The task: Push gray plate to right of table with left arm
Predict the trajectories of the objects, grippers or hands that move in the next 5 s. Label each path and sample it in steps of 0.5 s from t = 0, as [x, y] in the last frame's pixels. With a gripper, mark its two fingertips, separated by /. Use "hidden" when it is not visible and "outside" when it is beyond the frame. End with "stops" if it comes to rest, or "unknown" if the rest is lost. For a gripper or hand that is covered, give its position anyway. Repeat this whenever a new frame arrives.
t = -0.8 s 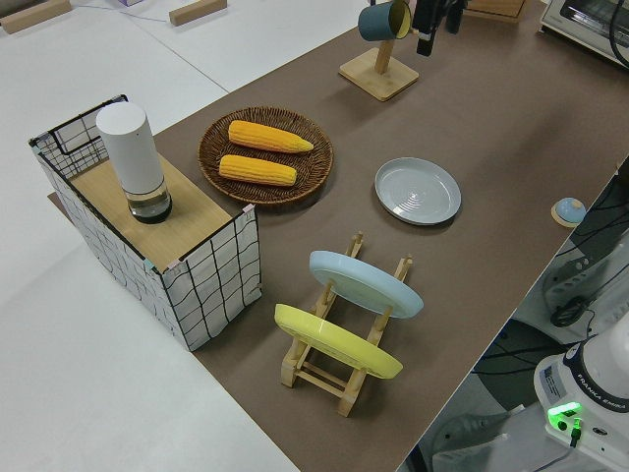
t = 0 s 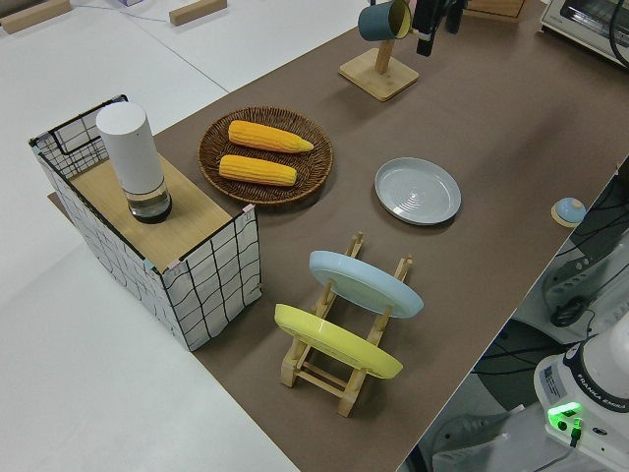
gray plate: [418, 191] [418, 191] [418, 191] [418, 191] [418, 191] [418, 191] [418, 191] [418, 191] [419, 190] [423, 178] [444, 156]
black robot gripper: [425, 54]/[452, 31] [412, 86]/[439, 61] [399, 119]/[427, 90] [396, 160]/[422, 130] [399, 208]/[423, 175] [397, 231]/[421, 197] [395, 234]/[416, 203] [398, 227]/[411, 209] [402, 219]/[406, 212] [408, 207]/[411, 201] [435, 184]/[437, 178]

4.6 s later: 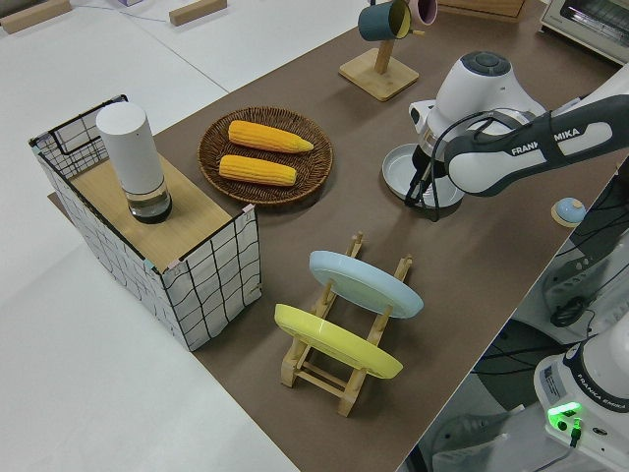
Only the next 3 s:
gray plate: [424, 176] [449, 151] [475, 125] [493, 108] stops
black robot gripper: [409, 205]/[412, 199] [441, 178]/[444, 172] [474, 152]/[476, 146] [496, 136]/[498, 128] [499, 138]/[499, 125] [500, 122]/[501, 105] [501, 99]/[504, 80]

